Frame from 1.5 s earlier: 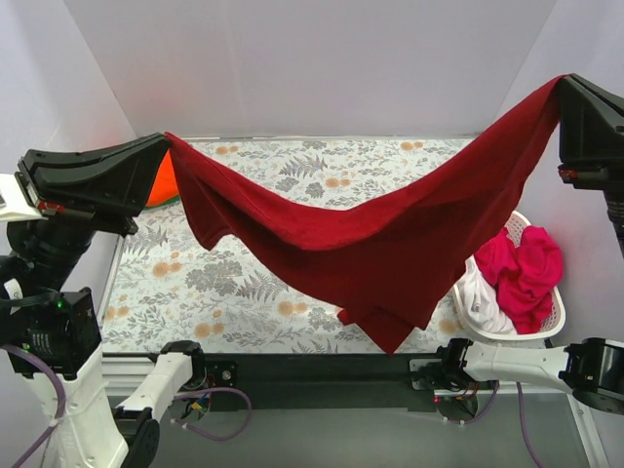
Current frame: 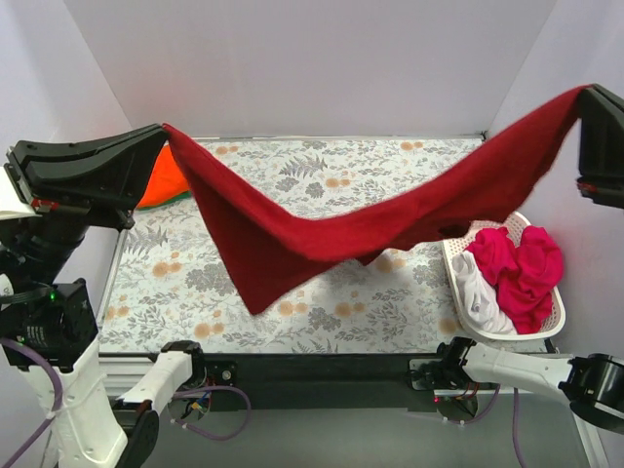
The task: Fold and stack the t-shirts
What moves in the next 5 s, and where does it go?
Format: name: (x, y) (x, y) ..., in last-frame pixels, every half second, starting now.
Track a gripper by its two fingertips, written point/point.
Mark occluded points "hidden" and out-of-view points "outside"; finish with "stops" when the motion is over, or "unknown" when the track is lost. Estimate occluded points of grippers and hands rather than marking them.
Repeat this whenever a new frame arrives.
dark red t-shirt: (356, 213) (341, 225) (327, 237) (318, 244) (318, 246) (319, 247) (316, 247) (313, 247) (311, 245) (316, 243) (321, 241)
robot's left gripper: (159, 116)/(164, 122) (172, 104)/(177, 107) (221, 140)/(224, 139) (228, 167)/(231, 165) (225, 154)/(228, 151) (211, 155)/(230, 139) (250, 195)/(267, 183) (242, 205)/(258, 190) (229, 210)/(244, 194) (229, 211)/(244, 195) (241, 212)/(257, 198)
robot's right gripper: (579, 83)/(586, 78) (534, 67)/(541, 64) (386, 98)/(390, 96) (373, 116)/(375, 115) (381, 105)/(384, 104) (391, 127)/(416, 123) (377, 185)/(397, 184) (373, 202)/(391, 202) (373, 213)/(391, 213) (383, 198)/(400, 200) (391, 206)/(410, 209)

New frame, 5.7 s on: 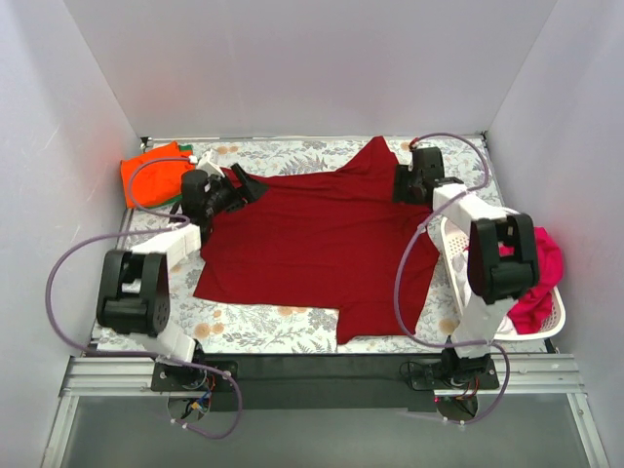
robot's left gripper: (250, 195)/(269, 186) (237, 243)/(260, 232) (201, 275)/(222, 252) (199, 308)/(215, 283) (186, 316)/(201, 292) (188, 309)/(200, 287) (190, 300)/(198, 284) (195, 288)/(198, 281) (196, 282)/(198, 278) (197, 268)/(199, 264) (205, 249)/(207, 245)
robot's right gripper: (394, 197)/(413, 198) (368, 260)/(387, 256) (370, 275)/(389, 271) (374, 267)/(394, 262) (375, 271)/(396, 266) (376, 270)/(397, 265) (377, 270)/(398, 265) (377, 270)/(398, 265) (378, 270)/(399, 266) (384, 286)/(405, 282) (380, 301)/(400, 298)

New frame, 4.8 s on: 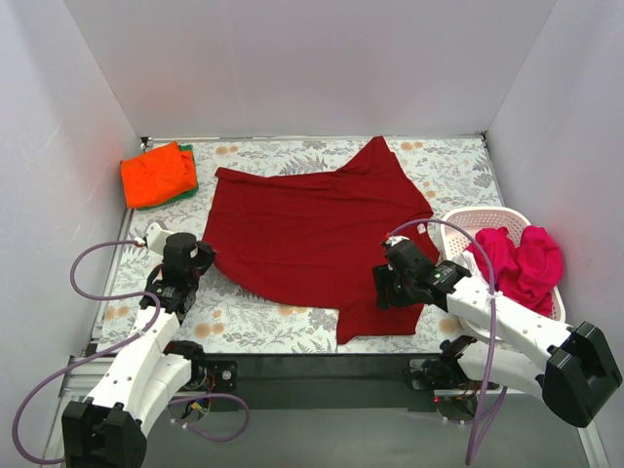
robot's left gripper: (205, 248)/(208, 244) (208, 244)/(211, 241) (210, 244)/(212, 241) (211, 244)/(213, 241) (211, 244)/(214, 241) (214, 242)/(217, 239) stops
robot's right gripper: (378, 303)/(398, 299) (372, 337)/(391, 330) (370, 337)/(389, 329) (376, 328)/(381, 326) (366, 303)/(369, 302) (369, 270)/(380, 266) (369, 291)/(386, 286) (377, 297)/(399, 297) (379, 295)/(398, 296) (383, 295)/(387, 295) (387, 274)/(390, 274)

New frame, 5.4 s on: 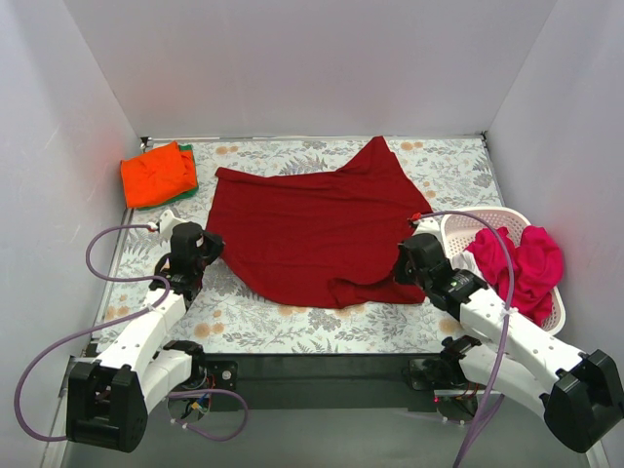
dark red t-shirt: (323, 231) (323, 231) (324, 231) (325, 231) (325, 231) (325, 231) (326, 227) (329, 222) (329, 217) (328, 213) (327, 211)
robot's left gripper: (216, 238)/(219, 235) (216, 238)/(219, 235) (216, 238)/(219, 235) (217, 239)/(219, 236) (217, 240)/(219, 237) (217, 240)/(219, 237) (212, 240)/(215, 237) (213, 214)/(216, 211) (215, 208)/(218, 205) (205, 212)/(208, 209) (204, 216)/(206, 213)
robot's right gripper: (393, 266)/(396, 266) (387, 283)/(401, 284) (387, 285)/(402, 286) (383, 281)/(395, 282) (386, 281)/(388, 281) (391, 259)/(393, 259) (405, 233)/(408, 233) (414, 216)/(417, 216) (413, 194)/(416, 194) (406, 183)/(409, 183) (403, 179)/(406, 179)

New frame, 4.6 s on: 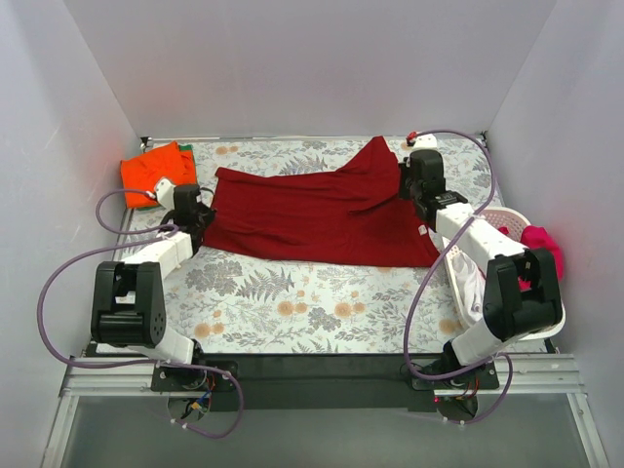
dark red t-shirt: (328, 213) (327, 211) (327, 211) (327, 211) (327, 211) (326, 212) (325, 213) (319, 217) (314, 220) stops
robot's left gripper: (204, 213)/(207, 210) (206, 215)/(208, 212) (207, 205)/(210, 201) (196, 214)/(210, 199) (193, 236)/(204, 226) (198, 244)/(207, 235) (198, 254)/(201, 251) (181, 259)/(184, 256) (166, 255)/(180, 235) (193, 256)/(208, 239) (201, 259)/(215, 241)
robot's right gripper: (405, 182)/(408, 182) (404, 179)/(407, 179) (408, 181)/(411, 181) (395, 178)/(420, 178) (397, 212)/(422, 213) (400, 219)/(425, 220) (402, 222)/(428, 223) (400, 237)/(425, 238) (401, 248)/(420, 249) (406, 250)/(411, 250) (410, 246)/(421, 247)

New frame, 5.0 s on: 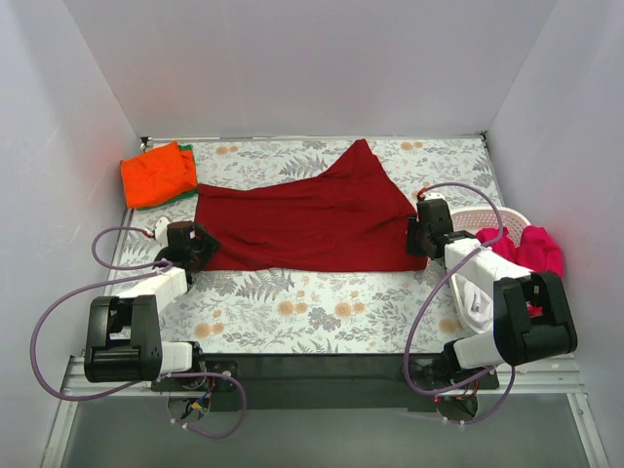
robot's left gripper: (201, 258)/(215, 241) (201, 258)/(215, 240) (200, 258)/(214, 241) (198, 260)/(213, 242) (200, 231)/(218, 213) (221, 230)/(241, 216) (221, 233)/(242, 220) (219, 232)/(241, 219) stops
robot's right gripper: (409, 246)/(421, 247) (407, 252)/(415, 252) (418, 254)/(420, 254) (425, 255)/(429, 255) (403, 234)/(423, 235) (383, 202)/(400, 202) (386, 205)/(402, 205) (392, 204)/(402, 204) (395, 204)/(397, 204) (395, 193)/(397, 193) (392, 190)/(404, 190)

